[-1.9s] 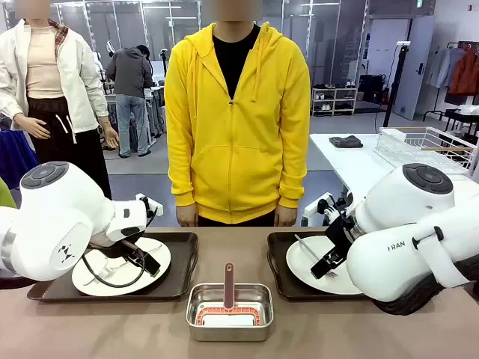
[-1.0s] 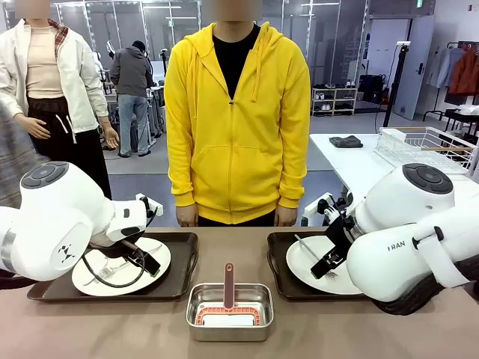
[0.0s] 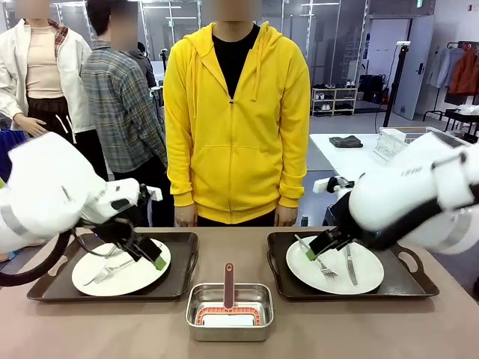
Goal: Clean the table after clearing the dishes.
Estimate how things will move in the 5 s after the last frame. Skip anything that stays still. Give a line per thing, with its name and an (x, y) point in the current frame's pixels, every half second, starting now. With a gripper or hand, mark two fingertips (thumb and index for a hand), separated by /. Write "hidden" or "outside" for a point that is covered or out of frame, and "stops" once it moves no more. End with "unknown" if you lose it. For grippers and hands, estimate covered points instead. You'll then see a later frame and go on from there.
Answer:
dark brown tray: (117, 267) (117, 267) (117, 267) (117, 267) (117, 267) (121, 263) (128, 258) (136, 252) (222, 210) (303, 172) (337, 162)
white plate: (121, 266) (121, 266) (121, 266) (121, 266) (121, 266) (125, 262) (131, 256) (138, 250) (223, 207) (301, 169) (333, 159)
silver knife: (106, 259) (106, 259) (106, 259) (106, 259) (106, 259) (109, 256) (115, 250) (120, 245) (208, 208) (274, 181) hidden
silver fork: (127, 263) (127, 263) (127, 263) (127, 263) (127, 263) (130, 259) (137, 253) (143, 247) (223, 205) (298, 168) hidden
hand on the left: (195, 226)/(190, 233) (196, 225)/(191, 232) (197, 225)/(192, 231) (201, 223)/(196, 229) (201, 223)/(196, 230) (173, 228)/(167, 235) (128, 234)/(119, 243) (82, 241)/(71, 251) (182, 209)/(176, 221) (294, 178)/(292, 190) (353, 168)/(350, 177)
hand on the right: (276, 224)/(281, 231) (276, 224)/(281, 231) (276, 224)/(282, 231) (280, 224)/(285, 232) (285, 225)/(289, 233) (270, 225)/(274, 235) (241, 225)/(246, 237) (213, 225)/(217, 238) (262, 182)/(262, 193) (306, 144)/(304, 153) (318, 134)/(317, 140)
robot's left gripper: (162, 266)/(141, 257) (83, 222)/(90, 236) outside outside outside outside outside outside outside outside (90, 210)/(92, 215)
robot's right gripper: (337, 249)/(311, 257) (368, 232)/(360, 212) (478, 230)/outside outside stops

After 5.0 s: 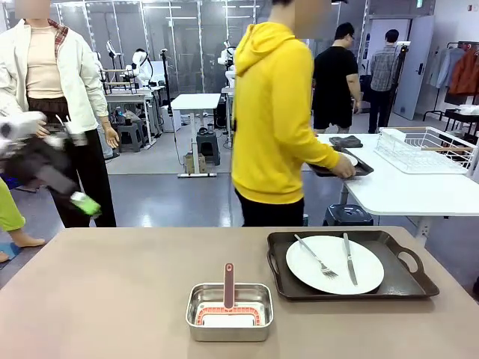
dark brown tray: (337, 162) (353, 162) (362, 160) stops
white plate: (333, 159) (349, 159) (361, 158) stops
silver knife: hidden (344, 163) (353, 161) (356, 160) (357, 160) (358, 147) (360, 125) (369, 118) (383, 121) (394, 128) (394, 137)
pink lint roller: (228, 304) (228, 304) (228, 304) (228, 304) (228, 304) (228, 304) (228, 304) (231, 298) (235, 286) (232, 265) (188, 246)
dark grey cloth: (346, 141) (346, 141) (346, 141) (346, 141) (345, 141) (350, 134) (359, 123) (356, 118) (346, 119) (338, 119) (337, 120)
hand on the left: (353, 168)/(350, 177) (373, 165)/(372, 174) (380, 163)/(379, 172) (366, 158)/(363, 163) (361, 156)/(356, 161) (360, 145)/(356, 150) (357, 124)/(355, 130) (367, 115)/(365, 121) (386, 113)/(383, 119) (401, 116)/(397, 123) (394, 132)/(388, 139)
hand on the right: (318, 134)/(317, 140) outside outside outside outside outside (359, 113)/(364, 120) outside outside outside outside
robot's left gripper: (90, 210)/(92, 215) (162, 252)/(166, 239) (168, 253)/(173, 240) (186, 257)/(189, 246) (217, 254)/(218, 248) (230, 265)/(227, 263) (232, 279)/(230, 278) (231, 282)/(230, 282) (229, 282)/(229, 282) (230, 237)/(226, 239) (171, 228)/(166, 233)

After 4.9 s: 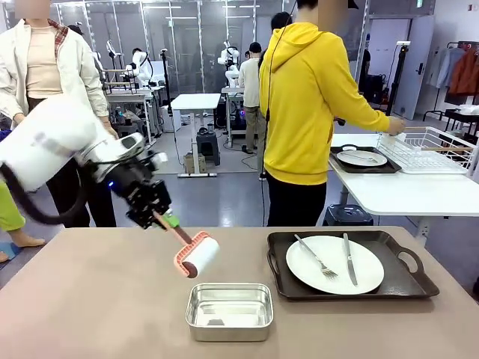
white plate: (362, 158) (362, 158) (362, 158) (362, 158) (362, 158) (362, 158) (362, 158) (362, 158) (362, 158) (359, 152) (357, 144)
silver fork: (359, 156) (359, 156) (360, 131) (360, 112) (359, 115) (361, 113) (383, 108) (393, 124) (394, 133) stops
pink lint roller: (189, 246) (185, 246) (183, 248) (176, 250) (145, 254) (106, 253) (73, 239) (70, 223) (71, 223) (89, 221) (111, 217)
dark grey cloth: (337, 120) hidden hidden (361, 118) (360, 120) (354, 120) (338, 123) (332, 125) hidden hidden (352, 130)
hand on the left: (403, 126)/(396, 134) (362, 155)/(355, 160) (362, 130)/(358, 136) (362, 110)/(359, 116) (358, 112)/(356, 118) (360, 111)/(359, 117) (385, 105)/(383, 112) (393, 117)/(391, 123) (382, 146)/(375, 152) (377, 148)/(369, 153) (375, 142)/(367, 148)
hand on the right: outside outside outside outside outside (358, 114)/(362, 122) (339, 123)/(337, 128) outside outside outside outside
robot's left gripper: (177, 225)/(171, 230) (171, 230)/(166, 235) (171, 231)/(166, 236) (169, 237)/(163, 242) (152, 245)/(146, 249) (88, 239)/(82, 243) (57, 227)/(51, 231) (52, 202)/(47, 206) (55, 209)/(50, 213) (55, 207)/(50, 211) (101, 189)/(96, 189)

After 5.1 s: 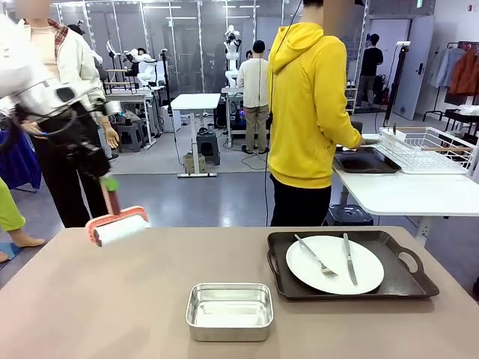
white plate: (356, 142) (363, 140) (372, 136) (382, 131) (392, 126) (425, 121) (442, 128) (441, 135) stops
pink lint roller: (115, 216) (178, 238) (209, 255) (218, 270) (226, 285) (230, 290) (230, 291) (229, 294) (229, 298) (228, 303) (228, 304)
dark grey cloth: (352, 130) (354, 133) (354, 136) (352, 137) (350, 139) (345, 137) hidden hidden hidden (342, 141) (342, 141)
hand on the left: (374, 141)/(367, 147) (376, 136)/(369, 144) (385, 130)/(379, 138) (400, 121)/(394, 130) (414, 113)/(409, 121) (437, 106)/(436, 116) (452, 111)/(451, 121) (424, 130)/(420, 139) (375, 154)/(369, 160) (325, 178)/(318, 181) (311, 185)/(303, 188)
robot's left gripper: (118, 188)/(114, 187) (184, 209)/(183, 204) (229, 236)/(229, 230) (234, 247)/(235, 242) (233, 264)/(234, 259) (234, 259)/(234, 247) (234, 259)/(234, 244) (234, 258)/(233, 242) (232, 254)/(228, 241) (182, 204)/(173, 216) (56, 200)/(55, 226)

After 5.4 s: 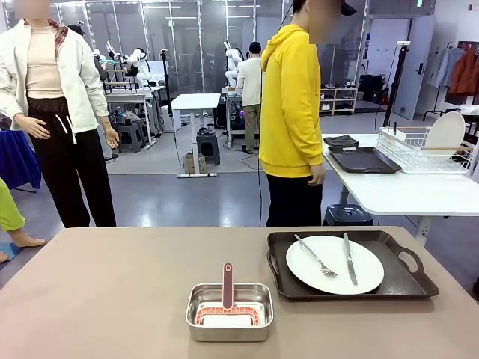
dark brown tray: (349, 266) (349, 266) (349, 266) (349, 266) (338, 252) (324, 235) (310, 218) (323, 193) (335, 169) (350, 155) (360, 154)
white plate: (335, 264) (335, 264) (335, 264) (335, 264) (325, 251) (313, 234) (301, 217) (316, 192) (331, 166) (347, 152) (358, 153)
silver knife: (350, 260) (350, 260) (350, 260) (350, 260) (340, 246) (327, 230) (315, 214) (322, 189) (329, 164) (344, 150) (355, 151)
silver fork: (317, 257) (317, 257) (317, 257) (317, 257) (307, 245) (295, 229) (284, 214) (301, 191) (319, 168) hidden hidden
hand on the left: (318, 182)/(311, 185) (288, 188)/(282, 193) (212, 204)/(207, 211) (208, 208)/(206, 215) (223, 203)/(219, 217) (238, 197)/(230, 219) (253, 190)/(242, 221) (286, 178)/(278, 199) (318, 165)/(314, 177) (350, 156)/(348, 164) (369, 156)/(367, 165)
hand on the right: outside (303, 176)/(305, 179) (285, 194)/(287, 200) (304, 205)/(307, 213) (324, 203)/(329, 213) (341, 198)/(349, 210) (358, 194)/(369, 207) outside outside (341, 130)/(345, 126) outside
robot's right gripper: outside outside outside outside outside outside outside (470, 220)/(472, 186) (304, 191)/(288, 174) (250, 213)/(233, 213) (240, 221)/(223, 225)

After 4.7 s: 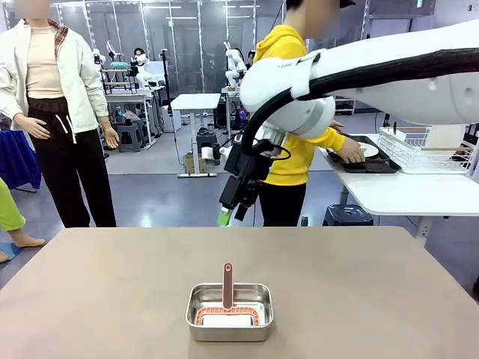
white plate: (354, 150) (360, 155) (363, 158) hidden hidden hidden hidden hidden hidden hidden hidden
silver knife: (351, 148) (357, 153) (360, 156) hidden hidden hidden (365, 104) (362, 112) hidden hidden hidden
pink lint roller: (228, 304) (228, 304) (228, 304) (228, 304) (228, 304) (228, 304) (228, 304) (225, 300) (242, 279) (264, 256) (287, 232)
dark grey cloth: hidden hidden hidden hidden hidden hidden (367, 111) (365, 112) (363, 110) (360, 107) (358, 105)
hand on the left: (363, 153)/(362, 162) (373, 158)/(370, 167) (371, 159)/(366, 166) outside outside outside (367, 105)/(364, 112) (360, 112)/(358, 118) outside outside outside
robot's right gripper: (238, 221)/(222, 225) (241, 220)/(225, 224) (230, 241)/(224, 244) (229, 265)/(226, 265) (228, 276)/(225, 275) (229, 286)/(227, 284) (227, 285)/(227, 284) (225, 280)/(224, 279) (237, 232)/(232, 232) (304, 229)/(297, 225) (319, 218)/(313, 213)

